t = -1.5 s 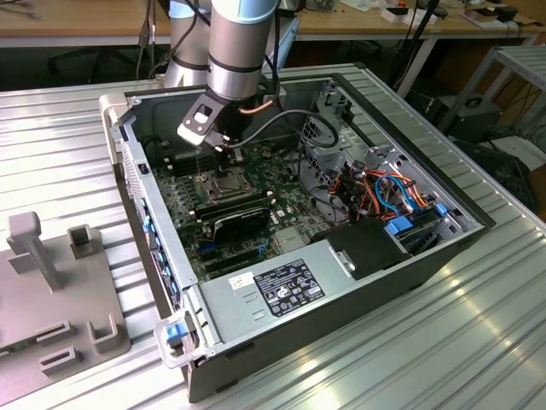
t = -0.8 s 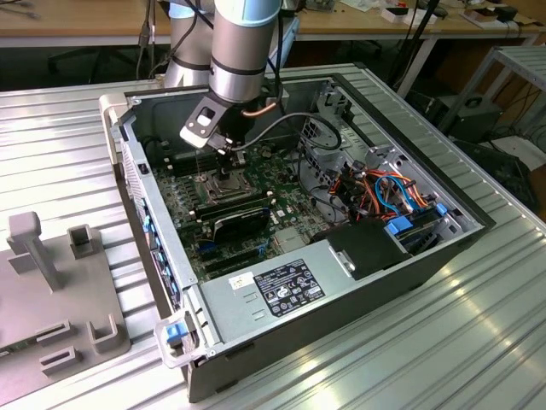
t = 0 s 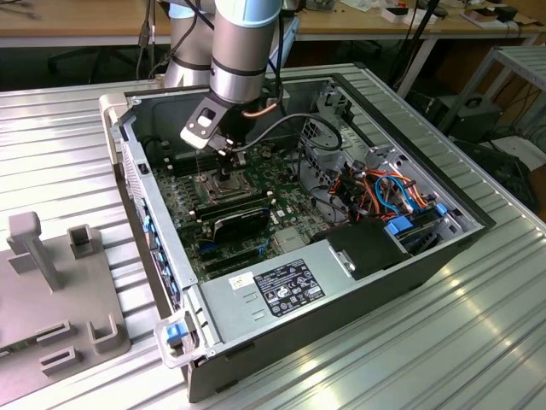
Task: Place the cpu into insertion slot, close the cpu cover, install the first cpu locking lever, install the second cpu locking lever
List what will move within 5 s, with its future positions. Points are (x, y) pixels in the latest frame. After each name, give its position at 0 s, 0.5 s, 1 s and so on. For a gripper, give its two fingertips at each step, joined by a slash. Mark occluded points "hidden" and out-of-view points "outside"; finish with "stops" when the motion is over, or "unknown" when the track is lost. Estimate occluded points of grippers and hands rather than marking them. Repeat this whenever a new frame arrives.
gripper: (225, 177)/(225, 177) (225, 178)/(225, 178) (225, 178)/(225, 178) (226, 178)/(226, 177) (226, 176)/(226, 175) (226, 175)/(226, 175) (226, 175)/(226, 174) (227, 174)/(227, 174) (227, 173)/(227, 172) (228, 167)/(228, 167) (229, 164)/(228, 164)

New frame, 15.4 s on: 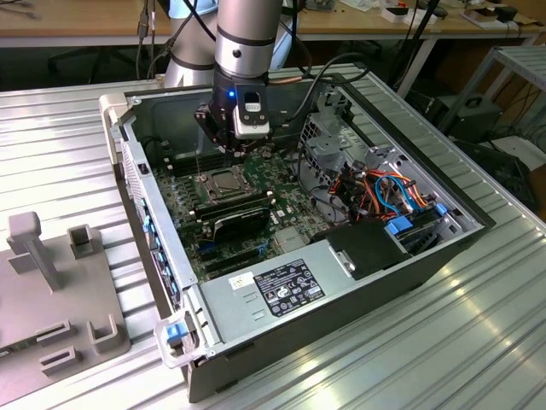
gripper: (231, 162)/(231, 162) (231, 162)/(231, 162) (231, 162)/(231, 162) (231, 162)/(231, 162) (231, 157)/(231, 157) (226, 157)/(225, 157) (214, 159)/(214, 159) (210, 160)/(210, 160) stops

